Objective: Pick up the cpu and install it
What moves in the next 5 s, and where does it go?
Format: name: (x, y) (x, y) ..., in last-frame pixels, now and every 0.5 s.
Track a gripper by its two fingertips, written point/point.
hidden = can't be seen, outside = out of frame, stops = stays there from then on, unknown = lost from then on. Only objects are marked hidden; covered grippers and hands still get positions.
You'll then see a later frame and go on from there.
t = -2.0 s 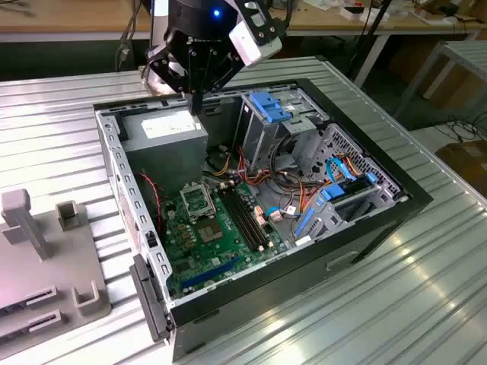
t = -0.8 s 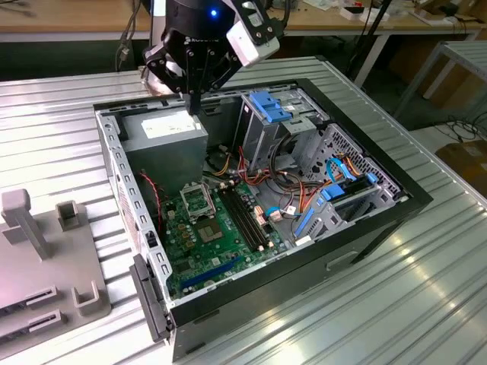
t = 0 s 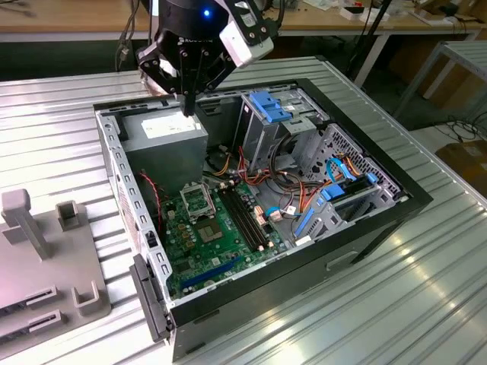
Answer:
gripper: (187, 112)/(187, 112) (185, 113)/(184, 113) (181, 113)/(181, 113) (179, 114)/(179, 114) (176, 114)/(176, 114) (174, 115)/(173, 115) (171, 115)/(171, 115) (169, 116)/(169, 116) (167, 116)/(166, 116) (164, 117)/(163, 117) (161, 117)/(161, 117)

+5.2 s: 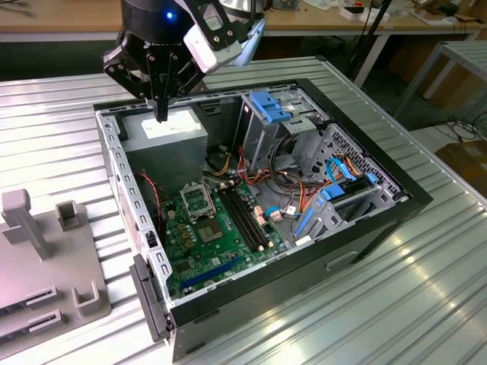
gripper: (161, 117)/(160, 117) (160, 118)/(160, 118) (160, 118)/(160, 118) (158, 118)/(157, 118) (150, 119)/(150, 119) (144, 120)/(144, 120) (139, 121)/(139, 121) (136, 121)/(135, 121) (131, 122)/(131, 122) (127, 123)/(126, 123) (122, 123)/(122, 123)

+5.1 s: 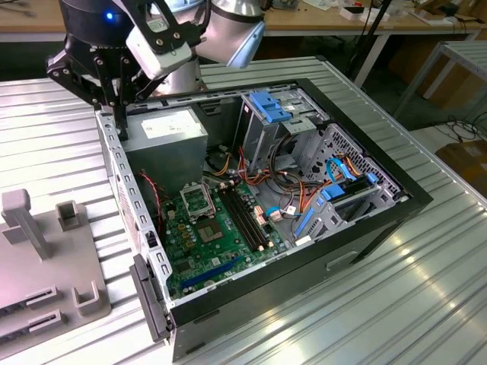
gripper: (121, 124)/(121, 124) (116, 124)/(116, 124) (111, 125)/(111, 125) (106, 126)/(106, 126) (101, 127)/(101, 127) (100, 127)/(99, 127) (100, 127)/(99, 127) (99, 127)/(99, 127) (99, 127)/(99, 127) (98, 127)/(98, 127) (89, 129)/(89, 129)

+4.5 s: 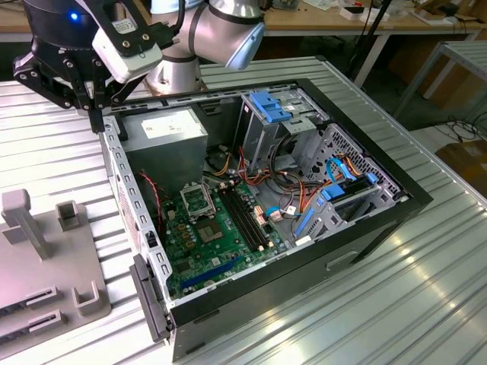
gripper: (98, 127)/(98, 127) (89, 129)/(89, 129) (83, 130)/(82, 130) (78, 130)/(77, 131) (73, 131)/(72, 131) (68, 132)/(68, 132) (63, 133)/(63, 133) (59, 133)/(58, 134) (55, 134)/(54, 134) (50, 135)/(49, 135) (48, 135)/(47, 135)

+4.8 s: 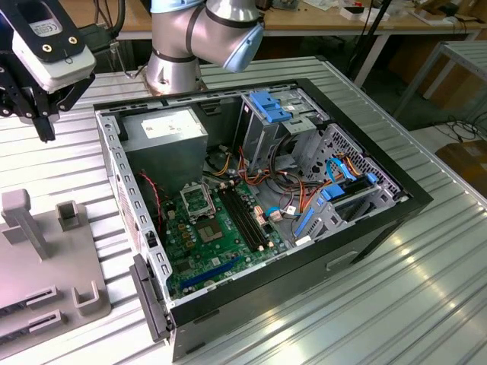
gripper: (48, 135)/(48, 135) (48, 135)/(47, 135) (45, 136)/(45, 136) (41, 136)/(40, 136) (33, 138)/(32, 138) (10, 141)/(10, 141) outside outside outside outside outside

